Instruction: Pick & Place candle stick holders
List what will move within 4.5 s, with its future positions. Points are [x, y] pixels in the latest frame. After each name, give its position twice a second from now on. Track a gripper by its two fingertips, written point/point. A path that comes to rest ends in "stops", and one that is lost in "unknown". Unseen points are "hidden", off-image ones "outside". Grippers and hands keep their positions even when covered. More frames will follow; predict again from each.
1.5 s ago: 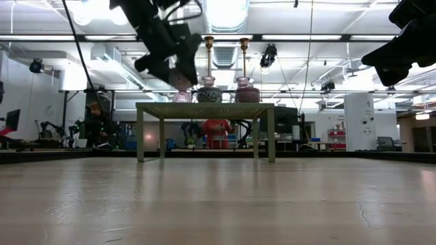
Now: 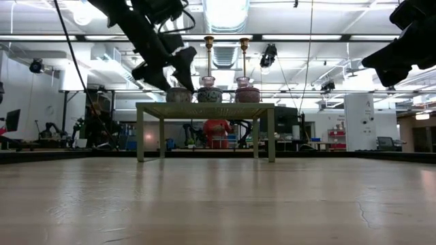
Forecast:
robot's left gripper: [174, 92]/[192, 90] [168, 66]/[182, 61] [182, 64]/[182, 64] [153, 69]/[153, 69] [122, 72]/[122, 71] [118, 55]/[118, 55] stops
robot's right gripper: [364, 64]/[364, 64] [363, 61]/[363, 61] [354, 59]/[354, 59] [361, 37]/[361, 37] [363, 50]/[363, 50] [358, 47]/[358, 47] [358, 51]/[358, 51] stops

